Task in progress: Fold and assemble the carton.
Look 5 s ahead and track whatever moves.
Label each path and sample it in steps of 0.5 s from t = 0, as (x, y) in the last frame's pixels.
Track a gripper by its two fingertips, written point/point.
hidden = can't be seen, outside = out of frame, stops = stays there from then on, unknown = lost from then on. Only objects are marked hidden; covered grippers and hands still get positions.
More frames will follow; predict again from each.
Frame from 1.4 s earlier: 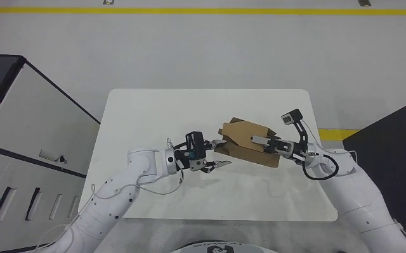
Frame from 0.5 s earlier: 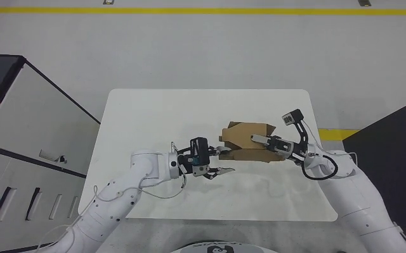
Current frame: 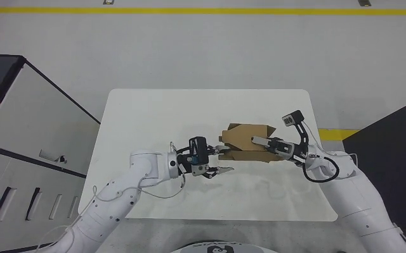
brown cardboard carton: (250, 144) (251, 143) (252, 143) (252, 143) (255, 144) (257, 142) (254, 140) (258, 140) (257, 145) (255, 148) (254, 149)
robot's left gripper: (229, 146)/(233, 171) (233, 151)/(237, 176) (239, 153)/(242, 180) (228, 142)/(233, 167) (214, 141)/(214, 142) (224, 150)/(224, 150) (240, 156)/(240, 157) (236, 151)/(237, 151) (237, 153)/(237, 153) (238, 152)/(238, 153) (242, 154)/(242, 155)
robot's right gripper: (250, 140)/(250, 140) (250, 137)/(249, 137) (247, 137)/(247, 138) (253, 139)/(253, 139) (260, 141)/(259, 141) (261, 138)/(261, 138) (253, 138)/(253, 138) (260, 137)/(260, 137) (257, 142)/(257, 142) (254, 147)/(254, 147) (252, 148)/(252, 148)

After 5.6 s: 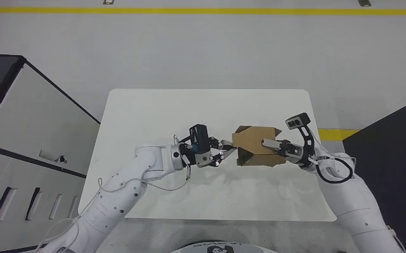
brown cardboard carton: (258, 146) (259, 145) (255, 150) (254, 152) (255, 152) (258, 149) (261, 147) (261, 148) (260, 149) (264, 145) (268, 141)
robot's left gripper: (237, 147)/(237, 148) (235, 152)/(236, 152) (243, 157)/(243, 157) (245, 157)/(245, 158) (245, 159)/(245, 159) (240, 152)/(240, 153) (235, 149)/(236, 150) (244, 157)/(244, 158) (247, 158)/(248, 158) (242, 149)/(242, 149) (235, 145)/(235, 146)
robot's right gripper: (260, 143)/(259, 143) (261, 142)/(261, 142) (256, 147)/(256, 147) (255, 149)/(255, 149) (254, 151)/(253, 151) (259, 147)/(259, 147) (266, 143)/(265, 143) (261, 145)/(261, 145) (261, 146)/(261, 146) (267, 141)/(267, 141) (272, 138)/(271, 139)

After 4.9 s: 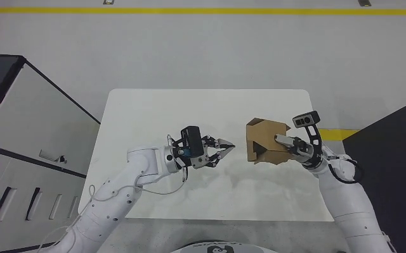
robot's left gripper: (235, 145)/(235, 146) (241, 149)/(241, 150) (246, 148)/(246, 148) (254, 151)/(254, 151) (255, 150)/(255, 151) (252, 148)/(252, 149) (255, 150)/(255, 150) (246, 142)/(246, 143) (256, 160)/(256, 160) (258, 153)/(258, 154) (256, 152)/(256, 152)
robot's right gripper: (272, 139)/(271, 139) (277, 136)/(277, 136) (271, 137)/(270, 137) (267, 140)/(267, 140) (269, 141)/(268, 141) (268, 142)/(268, 142) (267, 144)/(266, 144) (279, 137)/(279, 137) (279, 132)/(278, 133) (276, 139)/(276, 139) (271, 143)/(270, 143)

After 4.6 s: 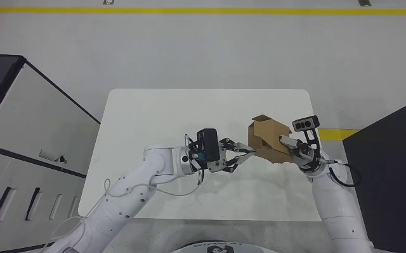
brown cardboard carton: (271, 140) (269, 141) (267, 142) (265, 143) (264, 144) (256, 149) (261, 146) (264, 144) (263, 145) stops
robot's left gripper: (256, 151)/(256, 151) (256, 151)/(256, 151) (254, 149)/(254, 149) (251, 146)/(251, 146) (243, 136)/(243, 136) (249, 143)/(249, 143) (254, 144)/(255, 145) (245, 141)/(245, 141) (254, 150)/(254, 151) stops
robot's right gripper: (276, 139)/(275, 139) (270, 144)/(269, 144) (272, 143)/(271, 143) (266, 143)/(266, 143) (268, 144)/(267, 144) (256, 148)/(256, 149) (254, 150)/(254, 150) (267, 141)/(267, 141) (267, 143)/(266, 143) (266, 146)/(265, 146) (265, 146)/(265, 146)

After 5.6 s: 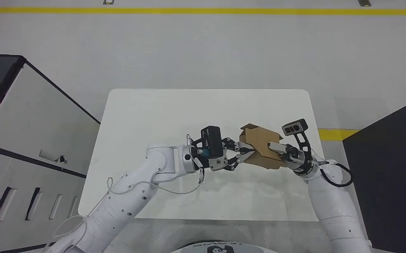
brown cardboard carton: (262, 147) (262, 149) (262, 149) (266, 145) (262, 150) (258, 155) stops
robot's left gripper: (256, 150)/(256, 150) (257, 152)/(257, 152) (257, 153)/(257, 153) (242, 135)/(243, 136) (235, 128)/(235, 128) (234, 124)/(234, 125) (244, 134)/(244, 134) (246, 135)/(246, 135) (250, 136)/(250, 137) (250, 137)/(250, 138) (251, 140)/(251, 141)
robot's right gripper: (265, 146)/(265, 146) (264, 147)/(264, 147) (264, 147)/(263, 147) (272, 145)/(271, 145) (276, 144)/(275, 144) (263, 152)/(262, 152) (263, 152)/(262, 152) (265, 148)/(265, 148) (264, 146)/(264, 146) (260, 145)/(260, 146) (259, 145)/(259, 145)

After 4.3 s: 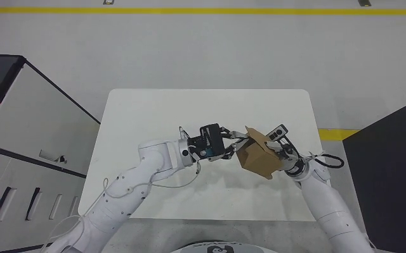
robot's left gripper: (250, 137)/(250, 137) (250, 138)/(251, 139) (252, 142)/(252, 142) (252, 143)/(253, 143) (246, 137)/(246, 138) (250, 146)/(250, 147) (256, 151)/(256, 151) (257, 153)/(257, 154) (257, 154)/(257, 154) (253, 149)/(253, 149) (256, 154)/(256, 155)

